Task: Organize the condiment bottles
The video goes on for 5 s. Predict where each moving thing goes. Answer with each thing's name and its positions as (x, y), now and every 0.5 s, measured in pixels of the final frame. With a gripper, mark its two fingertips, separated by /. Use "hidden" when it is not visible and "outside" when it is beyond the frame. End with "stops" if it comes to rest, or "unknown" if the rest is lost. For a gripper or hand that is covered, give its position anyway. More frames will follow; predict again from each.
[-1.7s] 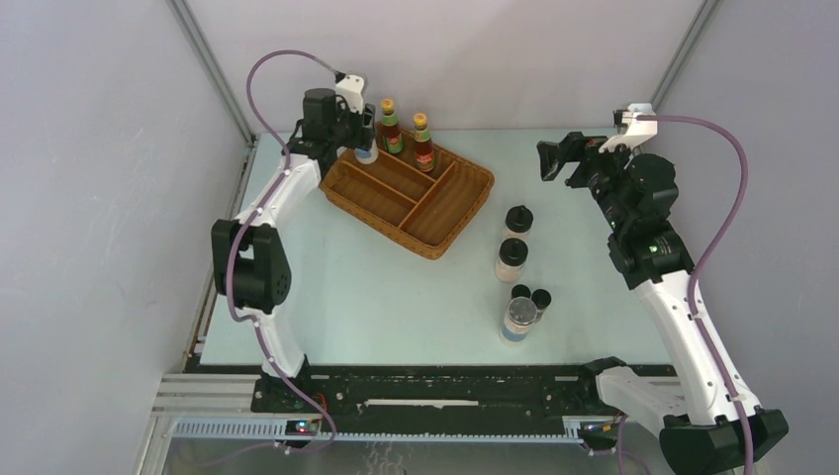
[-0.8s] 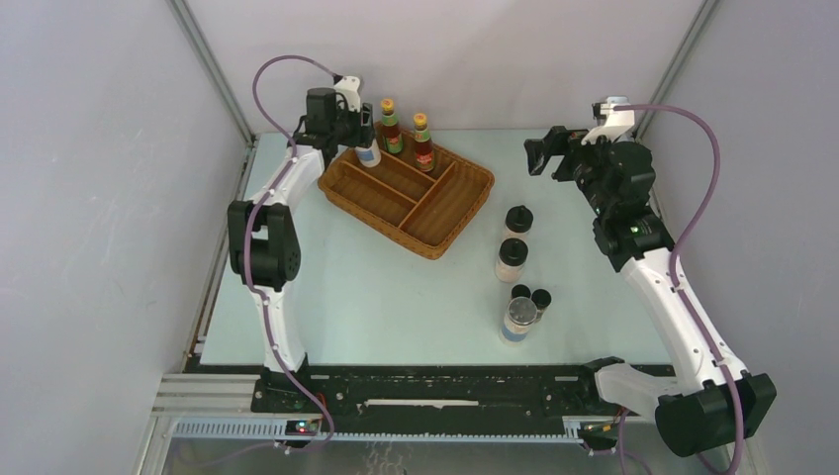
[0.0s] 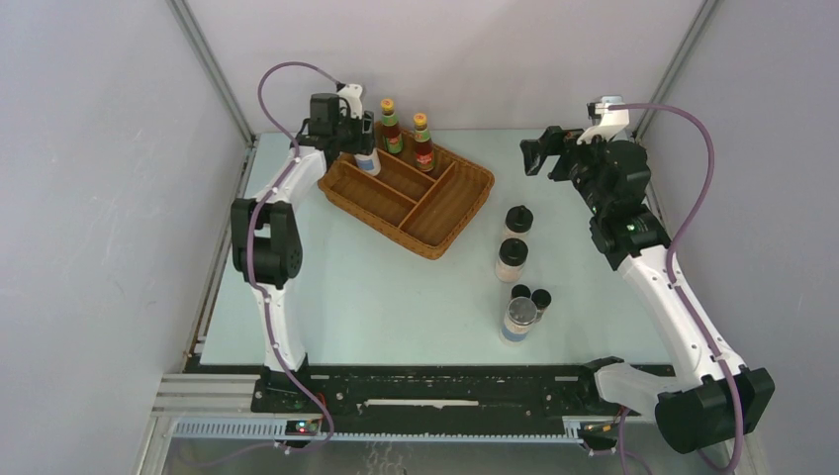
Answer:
robot's left gripper: (355, 139)/(374, 142) (356, 141)/(375, 144) (357, 142)/(376, 145) (357, 142)/(376, 145) (359, 141)/(378, 145) (360, 139)/(384, 144) (359, 137)/(386, 142) (357, 134)/(385, 139) (353, 121)/(383, 124) (335, 87)/(374, 90) (334, 139)/(377, 144)
robot's right gripper: (522, 142)/(561, 139) (521, 142)/(560, 139) (516, 142)/(555, 138) (514, 142)/(552, 139) (511, 143)/(550, 139) (509, 144)/(547, 140) (508, 145)/(546, 140) (507, 146)/(546, 140) (506, 150)/(544, 146) (504, 147)/(542, 140) (493, 204)/(530, 194)

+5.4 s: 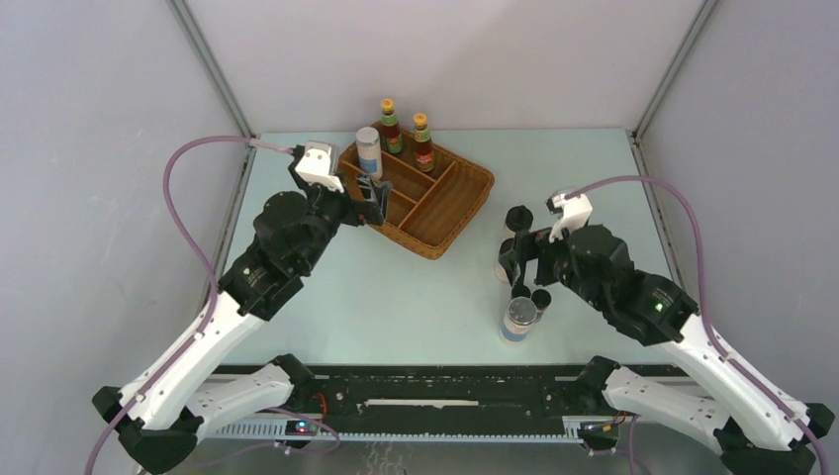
silver-lidded jar with blue label: (518, 319) (518, 319) (518, 319) (518, 319) (518, 319) (518, 319) (516, 317) (499, 302) (470, 270) (438, 217) (419, 183)
robot's left gripper: (345, 174)/(388, 182) (347, 191)/(389, 201) (344, 192)/(387, 202) (346, 192)/(389, 202) (347, 193)/(390, 202) (348, 193)/(390, 202) (349, 193)/(391, 202) (347, 192)/(389, 202) (330, 191)/(373, 198) (306, 190)/(351, 193) (300, 192)/(347, 195)
robot's right gripper: (500, 258)/(540, 246) (505, 302)/(546, 294) (507, 308)/(549, 303) (504, 314)/(545, 309) (504, 316)/(537, 311) (507, 315)/(534, 312) (507, 317)/(534, 312) (494, 303)/(522, 296) (460, 268)/(487, 258) (425, 198)/(451, 189) (409, 158)/(433, 150)

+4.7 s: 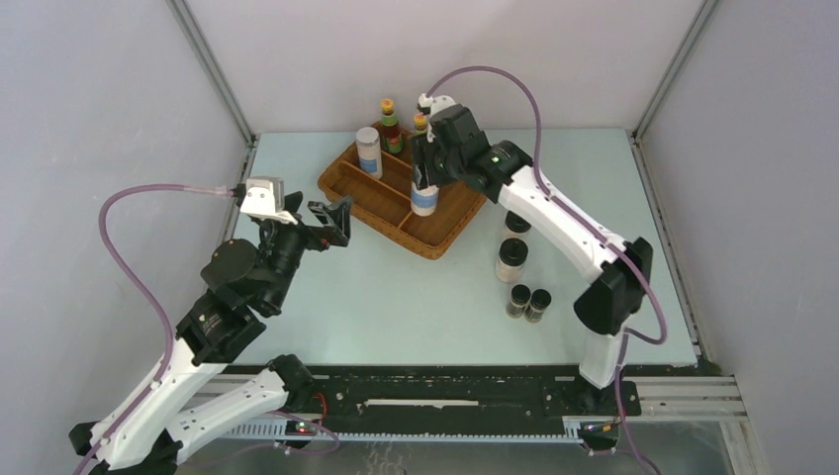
silver-lidded jar with blue label: (423, 189) (415, 177) (412, 171) (410, 165) (408, 165) (408, 168) stops
robot's right gripper: (415, 175)/(440, 167) (405, 156)/(429, 148) (405, 159)/(427, 152) (403, 150)/(424, 142) (402, 155)/(423, 147) (401, 156)/(421, 148) (400, 156)/(420, 148) (399, 158)/(419, 150) (397, 162)/(416, 154) (395, 163)/(414, 154) (389, 162)/(414, 150)

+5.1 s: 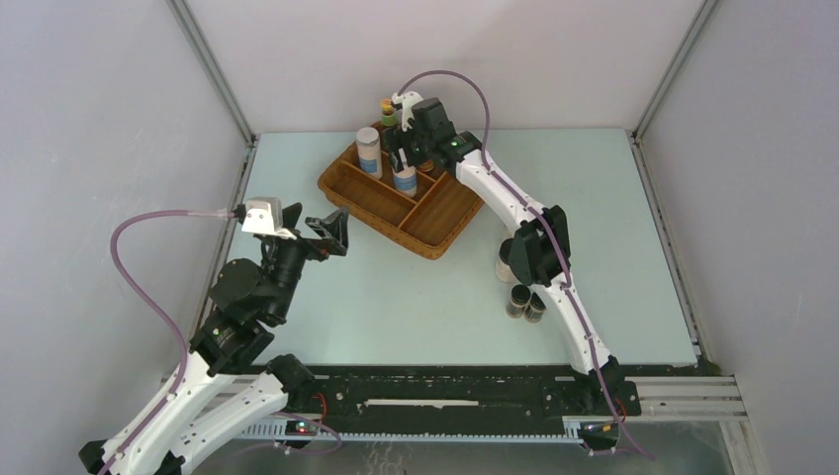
robot's left gripper: (303, 202)/(346, 205) (307, 204)/(350, 207) (332, 198)/(373, 207) (382, 205)/(420, 224) (409, 199)/(446, 220) (440, 183)/(475, 205) (467, 177)/(500, 200) (483, 182)/(514, 204) (497, 201)/(524, 225) (508, 207)/(533, 232) (506, 211)/(531, 236)
robot's right gripper: (389, 162)/(413, 150) (389, 157)/(415, 143) (413, 134)/(449, 118) (472, 152)/(513, 147) (537, 142)/(579, 151) (582, 159)/(619, 179) (593, 162)/(628, 186) (595, 166)/(629, 191) (595, 166)/(629, 190) (595, 166)/(628, 190) (601, 164)/(635, 190)

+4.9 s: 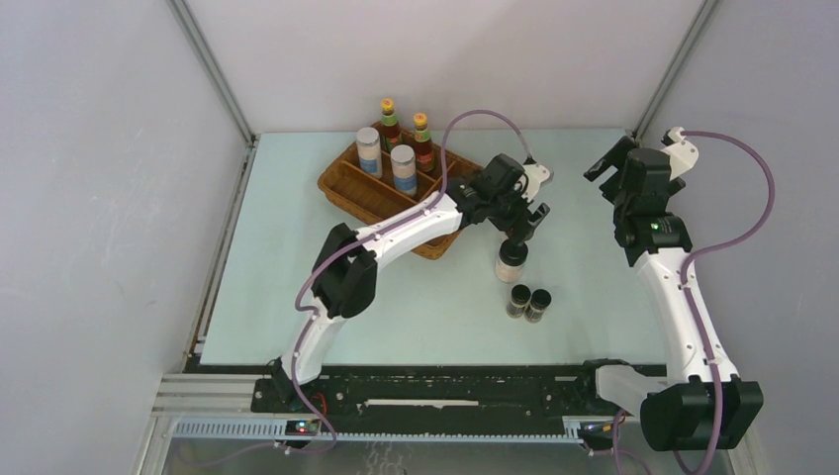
robot's left gripper: (506, 212)/(531, 236) (509, 208)/(534, 232) (510, 207)/(536, 230) (512, 206)/(537, 230) (509, 209)/(534, 233) (511, 211)/(530, 228) (514, 211)/(531, 229) (515, 211)/(532, 229) (515, 202)/(532, 220) (512, 180)/(531, 200) (467, 148)/(491, 164)
robot's right gripper: (600, 164)/(634, 191) (606, 159)/(638, 186) (608, 156)/(641, 184) stops

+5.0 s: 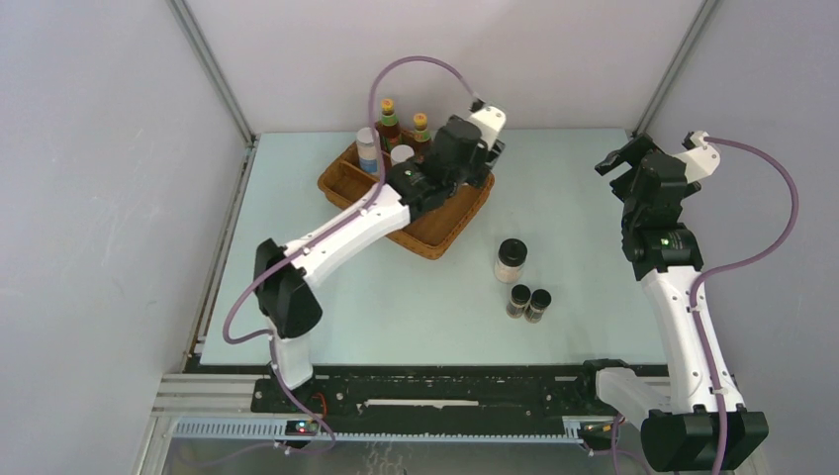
white shaker with black cap: hidden (397, 165) (369, 169) (344, 168) (347, 174) (346, 178) stops
robot's left gripper: (453, 146)/(478, 160) (378, 147)/(405, 150) (345, 154)/(372, 152) (323, 158)/(349, 152) (328, 164)/(353, 158) (328, 170)/(352, 164) (327, 166)/(351, 160) (333, 174)/(356, 169) stops
robot's right gripper: (614, 154)/(646, 183) (613, 154)/(645, 183) (613, 154)/(645, 183) (611, 154)/(643, 183) (604, 154)/(637, 182) (601, 155)/(634, 183) (599, 155)/(633, 182) (599, 156)/(632, 183) (597, 156)/(631, 182) stops

